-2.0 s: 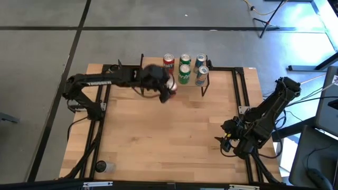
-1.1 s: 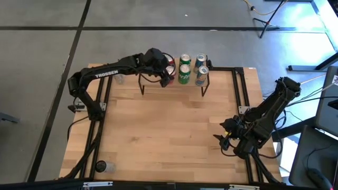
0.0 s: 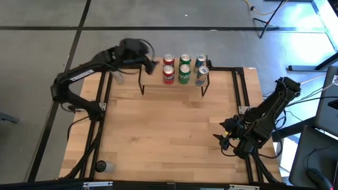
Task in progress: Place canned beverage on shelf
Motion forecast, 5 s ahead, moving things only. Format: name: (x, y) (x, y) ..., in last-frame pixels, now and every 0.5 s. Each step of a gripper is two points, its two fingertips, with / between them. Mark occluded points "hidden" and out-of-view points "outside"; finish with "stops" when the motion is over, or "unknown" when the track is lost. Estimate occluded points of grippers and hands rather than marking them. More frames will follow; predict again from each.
silver can with black top: (117, 74) (117, 74) (117, 74) (117, 74) (117, 74) (118, 74) (117, 76) (125, 72) (133, 77) (145, 96) hidden
robot's left gripper: (150, 52)/(159, 61) (116, 55)/(129, 59) (111, 59)/(124, 62) (108, 64)/(121, 68) (109, 68)/(122, 71) (111, 72)/(123, 75) (113, 74)/(120, 76) (117, 70)/(124, 73) (121, 74)/(128, 76) (135, 95)/(141, 100) (139, 115)/(145, 121)
robot's right gripper: (214, 135)/(220, 125) (214, 133)/(220, 123) (214, 132)/(220, 122) (214, 132)/(220, 122) (214, 131)/(220, 121) (214, 131)/(220, 121) (214, 131)/(220, 121) (213, 129)/(220, 119) (210, 126)/(216, 115) (202, 118)/(204, 113) (200, 121)/(202, 118)

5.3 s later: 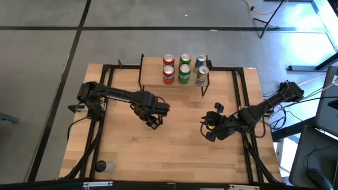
silver can with black top: hidden hidden hidden (149, 122) (149, 122) (149, 122) (149, 121) (150, 114) (149, 82) (150, 69) (152, 67)
robot's left gripper: (143, 118)/(149, 123) (142, 118)/(151, 126) (144, 113)/(150, 124) (146, 106)/(150, 119) (149, 105)/(149, 119) (150, 113)/(148, 126) (151, 117)/(150, 128) (151, 113)/(152, 120) (145, 79)/(149, 86) (146, 59)/(151, 64) (150, 55)/(155, 59)
robot's right gripper: (201, 122)/(202, 119) (201, 121)/(202, 118) (202, 121)/(203, 118) (203, 123)/(204, 119) (203, 122)/(204, 119) (203, 122)/(204, 119) (203, 123)/(204, 120) (203, 122)/(204, 119) (207, 117)/(208, 114) (209, 115)/(211, 112) (210, 114)/(211, 111)

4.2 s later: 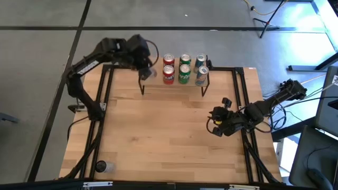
silver can with black top: (149, 70) (151, 68) (152, 66) stops
robot's left gripper: (144, 65)/(149, 71) (147, 56)/(152, 60) (149, 58)/(154, 62) (150, 56)/(157, 62) (149, 51)/(156, 57) (147, 66)/(152, 75) (142, 109)/(148, 121) (121, 141)/(131, 153) (95, 161)/(108, 172) (96, 163)/(108, 173) (101, 163)/(106, 170)

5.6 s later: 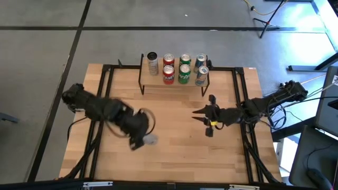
silver can with black top: (147, 138) (154, 120) (158, 103) (155, 88) (153, 72) stops
robot's left gripper: (135, 133)/(138, 141) (150, 105)/(151, 113) (157, 97)/(158, 106) (158, 88)/(159, 96) (151, 70)/(152, 78) (152, 66)/(154, 73) (153, 64)/(155, 73) (149, 60)/(151, 72) (142, 63)/(143, 76) (141, 84)/(141, 95) (144, 97)/(144, 108)
robot's right gripper: (193, 117)/(193, 113) (174, 113)/(174, 110) (169, 114)/(169, 111) (170, 110)/(170, 107) (172, 111)/(173, 108) (173, 111)/(174, 108) (173, 111)/(174, 108) (172, 111)/(173, 108) (180, 106)/(180, 103) (194, 105)/(195, 103) (197, 110)/(197, 107)

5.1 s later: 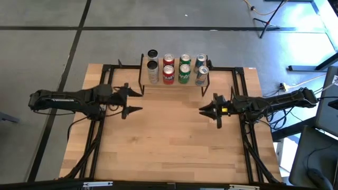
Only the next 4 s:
robot's left gripper: (143, 97)/(143, 108) (135, 99)/(133, 111) (133, 100)/(131, 111) (134, 97)/(134, 107) stops
robot's right gripper: (199, 112)/(199, 110) (208, 114)/(207, 112) (212, 114)/(211, 111) (211, 116)/(210, 113) (209, 119)/(209, 116) (209, 119)/(209, 117) (210, 119)/(209, 116) (213, 115)/(213, 113) (213, 116)/(212, 113)

